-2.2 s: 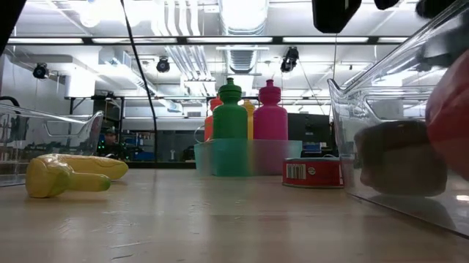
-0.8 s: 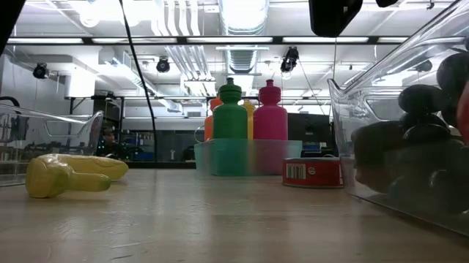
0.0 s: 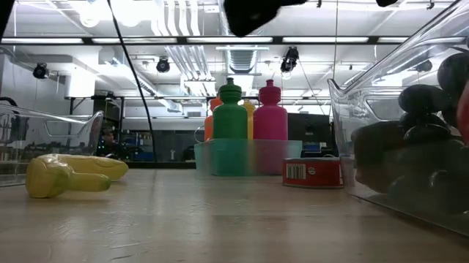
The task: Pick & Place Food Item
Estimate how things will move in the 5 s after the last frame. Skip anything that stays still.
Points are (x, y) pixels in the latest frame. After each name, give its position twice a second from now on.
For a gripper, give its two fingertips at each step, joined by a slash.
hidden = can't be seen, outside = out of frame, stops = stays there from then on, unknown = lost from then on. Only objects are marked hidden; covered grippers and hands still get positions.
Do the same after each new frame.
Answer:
yellow corn cob: (81, 168) (81, 168) (81, 168) (81, 168) (81, 168) (81, 168) (81, 169) (71, 170) (60, 151) (49, 100) (37, 50)
yellow banana: (60, 179) (60, 179) (60, 179) (60, 179) (60, 179) (55, 179) (48, 180) (22, 182) (2, 183) hidden hidden
clear plastic bin: (45, 145) (45, 145) (45, 145) (45, 145) (44, 141) (43, 130) (42, 121) (42, 121) (42, 125) (42, 134) (42, 144)
robot's left gripper: outside (181, 59)/(187, 25) (133, 86)/(154, 67) (114, 109)/(133, 96) (80, 148)/(89, 150) (88, 168)/(94, 173) (91, 170)/(97, 175) (94, 172)/(96, 173) (100, 166)/(102, 167) (129, 120)/(132, 118) (71, 54)/(73, 51)

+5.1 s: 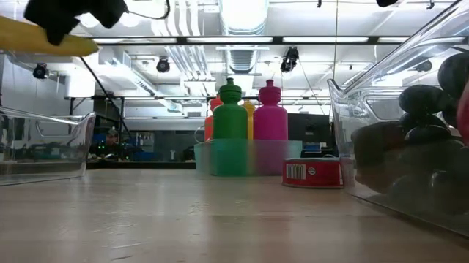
yellow corn cob: (35, 39) (34, 47) (33, 56) hidden hidden hidden hidden hidden (447, 4) (429, 14) (417, 20)
robot's left gripper: (51, 49)/(54, 45) (16, 72)/(19, 70) (52, 64)/(55, 62) outside outside outside outside outside outside (450, 14)/outside outside

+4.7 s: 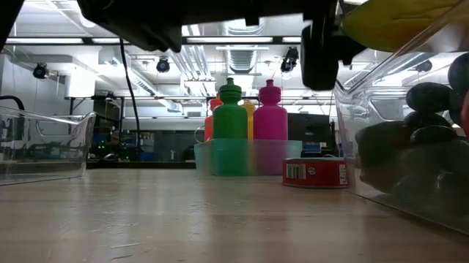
robot's left gripper: outside outside outside (368, 0)/outside outside outside outside outside outside outside outside

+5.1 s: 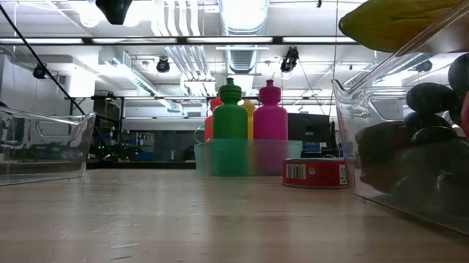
yellow corn cob: (415, 20) (415, 20) (415, 20) (415, 20) (415, 20) (414, 20) (413, 17) (412, 12) hidden (442, 23) (461, 50)
robot's left gripper: outside outside (140, 28)/outside stops
robot's right gripper: outside outside outside outside outside outside/(450, 23) outside/(460, 21) outside/(460, 8) outside outside outside

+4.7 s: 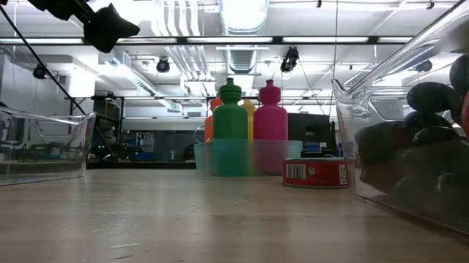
yellow corn cob: (458, 38) (463, 58) (450, 71) (449, 66) (458, 47) hidden hidden hidden hidden hidden hidden
robot's right gripper: outside outside outside outside outside outside/(421, 4) outside outside outside outside outside

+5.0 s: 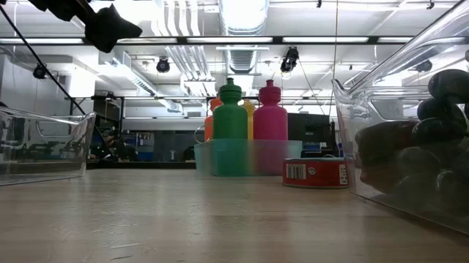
robot's left gripper: (142, 32)/outside (144, 32)/(120, 2) (145, 43)/(133, 16) (151, 53)/(155, 10) (161, 49)/(168, 6) (191, 35)/outside (213, 59)/(222, 25) (220, 75)/(222, 49) (236, 121)/(242, 103) (257, 125)/(265, 113) (256, 126)/(263, 117)
robot's right gripper: outside outside outside outside outside outside outside/(337, 3) (364, 70)/(355, 79) (381, 107)/(365, 115) (371, 125)/(358, 133) (383, 166)/(364, 170)

